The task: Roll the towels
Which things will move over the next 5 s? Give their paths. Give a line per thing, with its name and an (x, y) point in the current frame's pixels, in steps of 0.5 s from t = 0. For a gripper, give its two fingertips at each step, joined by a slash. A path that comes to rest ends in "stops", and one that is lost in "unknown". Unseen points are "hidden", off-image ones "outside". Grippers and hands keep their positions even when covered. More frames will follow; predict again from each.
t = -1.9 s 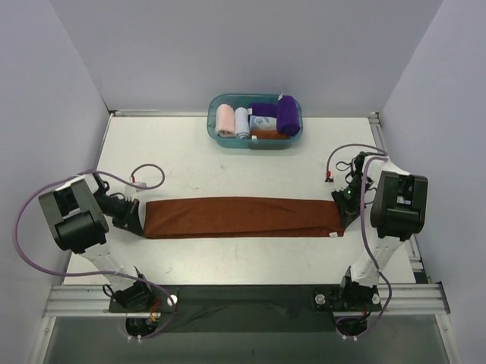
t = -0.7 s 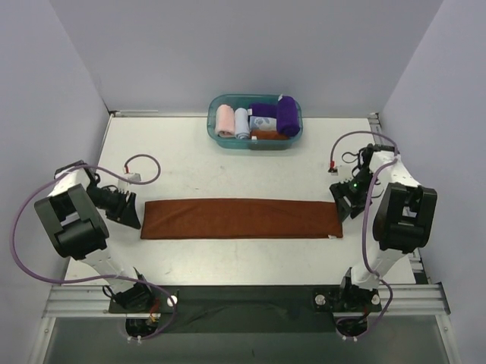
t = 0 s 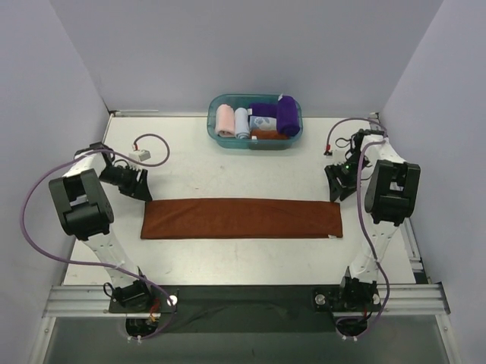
rust-brown towel: (242, 219) (242, 219) (242, 215) (241, 204) (245, 202) (247, 201) (247, 201) (247, 201) (247, 201) (251, 202) (259, 201)
robot's left gripper: (146, 197)/(152, 200) (151, 199)/(155, 201) (151, 197)/(151, 197) (149, 182)/(150, 183) (144, 180)/(152, 183) (161, 202)/(166, 203) (161, 203)/(167, 204) (161, 204)/(168, 206) (159, 200)/(167, 202) (157, 198)/(166, 199) (155, 193)/(170, 196)
robot's right gripper: (331, 201)/(340, 200) (330, 204)/(338, 202) (334, 201)/(336, 201) (330, 195)/(331, 195) (336, 188)/(346, 187) (335, 207)/(338, 206) (328, 216)/(339, 214) (340, 205)/(350, 205) (338, 208)/(348, 209) (343, 210)/(345, 210) (351, 185)/(353, 185)

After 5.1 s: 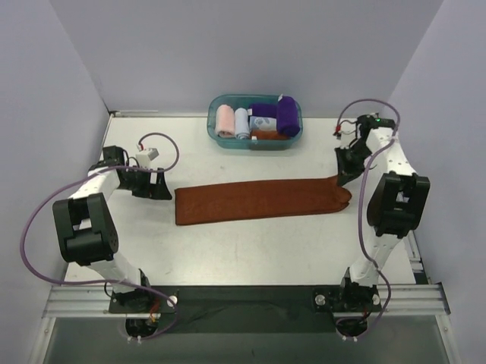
rust-brown towel: (261, 200) (251, 200) (246, 201) (244, 201) (243, 201) (243, 201) (240, 201) (234, 203) (236, 204) stops
robot's left gripper: (155, 194)/(171, 196) (158, 195)/(174, 196) (159, 197)/(174, 197) (159, 198)/(175, 198) (168, 202)/(182, 203) (188, 208)/(195, 209) (190, 180)/(194, 181) (185, 179)/(194, 181) (200, 181)/(206, 182) (212, 174)/(219, 177) (199, 180)/(208, 185)
robot's right gripper: (337, 185)/(339, 184) (289, 193)/(291, 193) (267, 192)/(269, 192) (259, 197)/(260, 197) (252, 195)/(259, 195) (291, 181)/(294, 181) (276, 219)/(280, 219) (281, 202)/(287, 202) (279, 234)/(280, 233) (269, 232)/(274, 232) (256, 212)/(258, 212)

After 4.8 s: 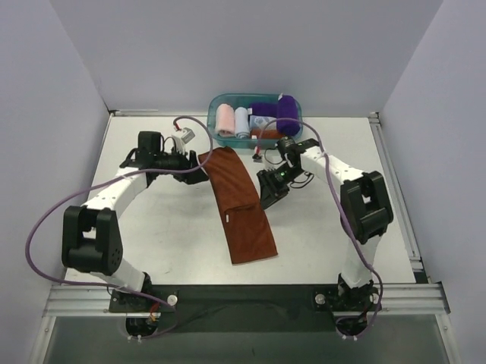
rust-brown towel: (239, 206) (239, 206) (234, 216) (229, 225) (229, 221) stops
robot's left gripper: (200, 173)/(208, 178) (199, 185)/(206, 189) (225, 222)/(229, 237) (228, 264)/(224, 281) (227, 272)/(223, 288) (235, 272)/(232, 285) (233, 278)/(231, 287) (233, 285)/(233, 285) (246, 262)/(246, 262) (233, 244)/(233, 244) (224, 226)/(226, 235)
robot's right gripper: (260, 209)/(263, 208) (254, 206)/(257, 205) (251, 217)/(255, 217) (244, 233)/(247, 232) (245, 229)/(248, 229) (245, 227)/(248, 228) (246, 224)/(250, 225) (247, 221)/(253, 221) (252, 194)/(262, 193) (255, 193)/(266, 192) (255, 196)/(263, 196)

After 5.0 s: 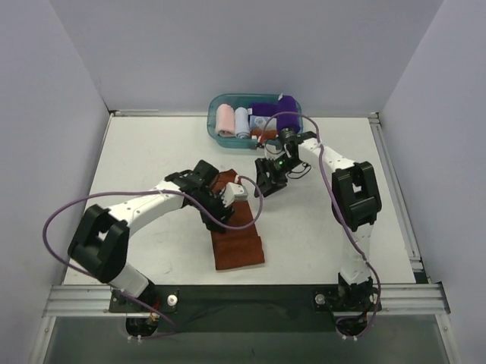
rust-brown towel: (232, 221) (232, 221) (238, 209) (240, 204) (238, 204) (236, 203) (235, 203) (233, 203) (235, 203) stops
robot's left gripper: (222, 223)/(225, 232) (218, 199)/(222, 203) (238, 177)/(241, 180) (224, 168)/(230, 174) (215, 214)/(220, 222) (217, 211)/(222, 219) (219, 217)/(219, 217) (215, 220)/(215, 220) (212, 219)/(218, 220) (222, 224)/(223, 245) (229, 231)/(225, 251)
robot's right gripper: (255, 196)/(263, 196) (263, 198)/(269, 199) (275, 201)/(281, 202) (264, 188)/(270, 189) (241, 205)/(247, 204) (239, 206)/(246, 204) (251, 201)/(258, 200) (243, 203)/(247, 204) (239, 230)/(243, 232) (244, 228)/(248, 228) (245, 233)/(249, 233)

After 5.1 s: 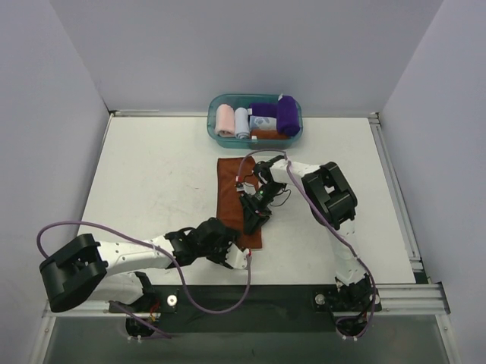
rust-brown towel: (238, 203) (237, 205) (235, 206) (234, 205) (234, 205) (233, 204) (244, 213) (245, 211) stops
robot's left gripper: (232, 231)/(228, 249) (229, 243)/(229, 243) (228, 247)/(228, 247) (227, 244)/(227, 244) (227, 244)/(227, 244) (224, 239)/(224, 239) (195, 213)/(196, 214) (201, 221)/(202, 235) (231, 228)/(225, 245) (233, 238)/(233, 238) (237, 240)/(237, 241)
robot's right gripper: (245, 233)/(249, 234) (248, 226)/(256, 228) (278, 209)/(285, 204) (261, 245)/(263, 230) (241, 245)/(242, 232) (245, 242)/(245, 240) (246, 251)/(247, 249) (247, 248)/(248, 248) (244, 243)/(245, 243) (245, 239)/(247, 240) (279, 199)/(285, 196)

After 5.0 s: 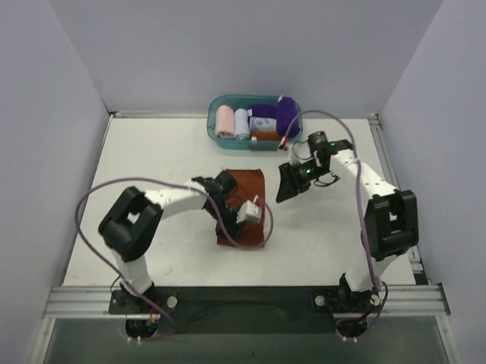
robot's left gripper: (237, 240)/(237, 241) (237, 236)/(237, 236) (237, 236)/(237, 236) (230, 233)/(232, 233) (188, 198)/(191, 200) (204, 223)/(205, 241) (230, 229)/(225, 245) (229, 237)/(229, 240) (230, 232)/(230, 234) (231, 229)/(231, 229) (230, 228)/(231, 228)
robot's right gripper: (276, 201)/(282, 198) (276, 235)/(280, 225) (251, 244)/(253, 228) (246, 238)/(246, 235) (245, 241)/(245, 238) (242, 239)/(243, 239) (242, 238)/(243, 239) (243, 227)/(248, 229) (274, 199)/(286, 196) (272, 235)/(279, 220) (243, 237)/(245, 219)

